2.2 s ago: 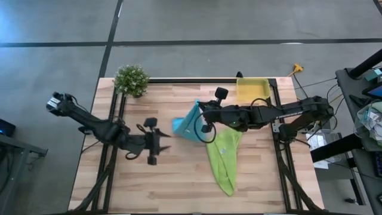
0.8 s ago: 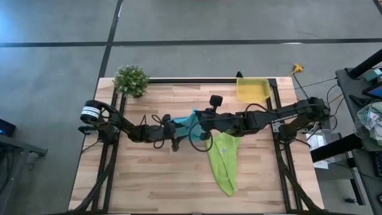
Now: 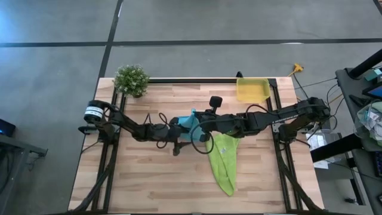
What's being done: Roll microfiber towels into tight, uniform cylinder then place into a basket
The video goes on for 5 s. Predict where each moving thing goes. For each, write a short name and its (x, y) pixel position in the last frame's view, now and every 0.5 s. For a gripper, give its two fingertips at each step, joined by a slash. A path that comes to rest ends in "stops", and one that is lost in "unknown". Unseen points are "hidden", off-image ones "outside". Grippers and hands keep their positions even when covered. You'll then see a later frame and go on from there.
blue microfiber towel: (190, 125) (190, 125) (190, 125) (187, 123) (174, 109) (167, 105) (182, 115) (179, 99) (177, 110) (177, 129) (176, 149)
robot's left gripper: (191, 132)/(192, 142) (192, 133)/(192, 142) (192, 137)/(192, 138) (184, 130)/(184, 130) (146, 90)/(146, 90) (146, 86)/(146, 86) (151, 94)/(151, 94) (147, 79)/(147, 79) (143, 83)/(143, 83) (147, 143)/(147, 143) (147, 173)/(147, 173)
robot's right gripper: (194, 112)/(194, 112) (194, 112)/(194, 112) (194, 112)/(194, 112) (196, 106)/(196, 106) (200, 85)/(200, 85) (192, 91)/(192, 91) (197, 98)/(197, 98) (199, 70)/(199, 70) (201, 88)/(201, 88) (203, 147)/(203, 147) (200, 177)/(200, 177)

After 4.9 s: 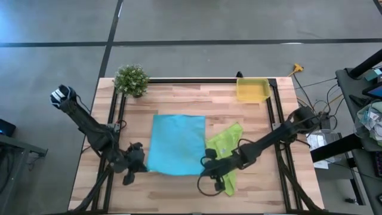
blue microfiber towel: (177, 145) (176, 144) (176, 138) (176, 137) (177, 136) stops
robot's left gripper: (148, 171)/(148, 171) (147, 149)/(147, 149) (150, 131)/(150, 131) (153, 122)/(153, 122) (152, 121)/(152, 121) (151, 120)/(151, 120) (152, 119)/(152, 119) (152, 118)/(153, 119) (151, 115)/(153, 119) (152, 121)/(154, 126) (160, 139)/(160, 144)
robot's right gripper: (200, 176)/(200, 176) (200, 153)/(200, 153) (200, 132)/(200, 132) (203, 124)/(203, 123) (201, 123)/(201, 123) (201, 123)/(201, 123) (201, 120)/(201, 120) (202, 121)/(202, 121) (201, 120)/(202, 117) (206, 131)/(207, 126) (207, 150)/(207, 145)

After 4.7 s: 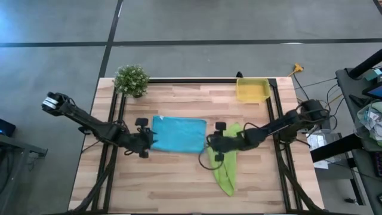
blue microfiber towel: (178, 134) (178, 134) (178, 134) (176, 139) (174, 142) (174, 142) (173, 143) (172, 146) (174, 144) stops
robot's left gripper: (158, 134)/(158, 139) (162, 143)/(161, 148) (161, 145)/(161, 150) (161, 154)/(160, 159) (172, 163)/(172, 168) (165, 151)/(165, 156) (157, 153)/(157, 158) (156, 161)/(157, 166) (168, 172)/(168, 177) (170, 175)/(169, 181) (162, 158)/(162, 163)
robot's right gripper: (206, 142)/(206, 137) (205, 152)/(205, 146) (202, 147)/(203, 140) (199, 148)/(200, 143) (198, 144)/(198, 141) (202, 142)/(203, 140) (199, 141)/(199, 141) (193, 138)/(193, 138) (191, 131)/(191, 131) (189, 160)/(189, 160) (182, 170)/(181, 170)

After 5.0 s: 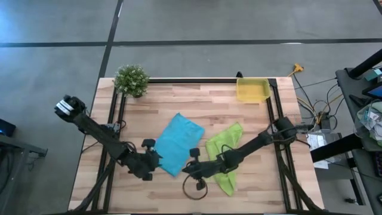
blue microfiber towel: (176, 144) (177, 144) (177, 144) (177, 145) (176, 145) (175, 147) (175, 149) (175, 150) (177, 155) stops
robot's left gripper: (162, 158)/(162, 163) (153, 159)/(153, 165) (155, 162)/(155, 167) (155, 163)/(155, 168) (155, 163)/(155, 168) (154, 166)/(153, 172) (151, 170)/(150, 176) (153, 169)/(152, 175) (153, 171)/(151, 179) (152, 172)/(150, 180) (155, 176)/(151, 182)
robot's right gripper: (182, 170)/(181, 170) (178, 176)/(176, 173) (178, 177)/(175, 171) (179, 176)/(177, 172) (178, 177)/(177, 175) (178, 177)/(178, 177) stops

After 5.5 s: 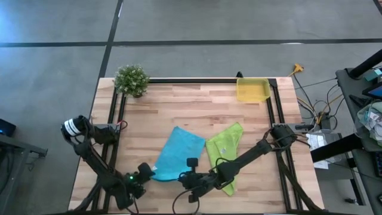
blue microfiber towel: (178, 155) (178, 155) (178, 156) (176, 157) (175, 171) (175, 172) (175, 168) (175, 166) stops
robot's left gripper: (154, 172)/(150, 176) (154, 170)/(150, 174) (153, 174)/(151, 176) (151, 178)/(151, 179) (152, 196)/(151, 197) (155, 187)/(155, 187) (158, 164)/(158, 164) (158, 163)/(158, 163) (159, 161)/(159, 162) (159, 160)/(158, 163) (157, 166)/(156, 170)
robot's right gripper: (178, 179)/(178, 179) (178, 179)/(178, 179) (178, 179)/(178, 179) (180, 181)/(180, 181) (189, 197)/(189, 197) (190, 180)/(190, 180) (192, 162)/(192, 162) (191, 155)/(191, 155) (192, 153)/(192, 153) (192, 155)/(192, 152) (191, 151)/(193, 146)

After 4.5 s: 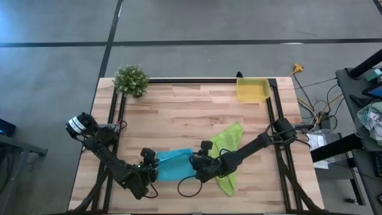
blue microfiber towel: (175, 165) (175, 165) (175, 165) (175, 165) (173, 167) (172, 169) stops
robot's left gripper: (159, 160)/(158, 163) (157, 166)/(156, 170) (163, 178)/(161, 181) (165, 171)/(163, 175) (161, 173)/(160, 176) (158, 183)/(157, 186) (155, 187)/(153, 189) (158, 188)/(156, 190) (160, 190)/(158, 193) (161, 191)/(159, 194) (160, 191)/(160, 191)
robot's right gripper: (192, 155)/(192, 152) (191, 151)/(193, 146) (190, 170)/(191, 165) (191, 171)/(191, 169) (191, 171)/(191, 169) (191, 171)/(191, 169) (190, 174)/(190, 172) (190, 174)/(190, 172) (195, 177)/(195, 174) (194, 180)/(194, 177) (193, 182)/(192, 178)

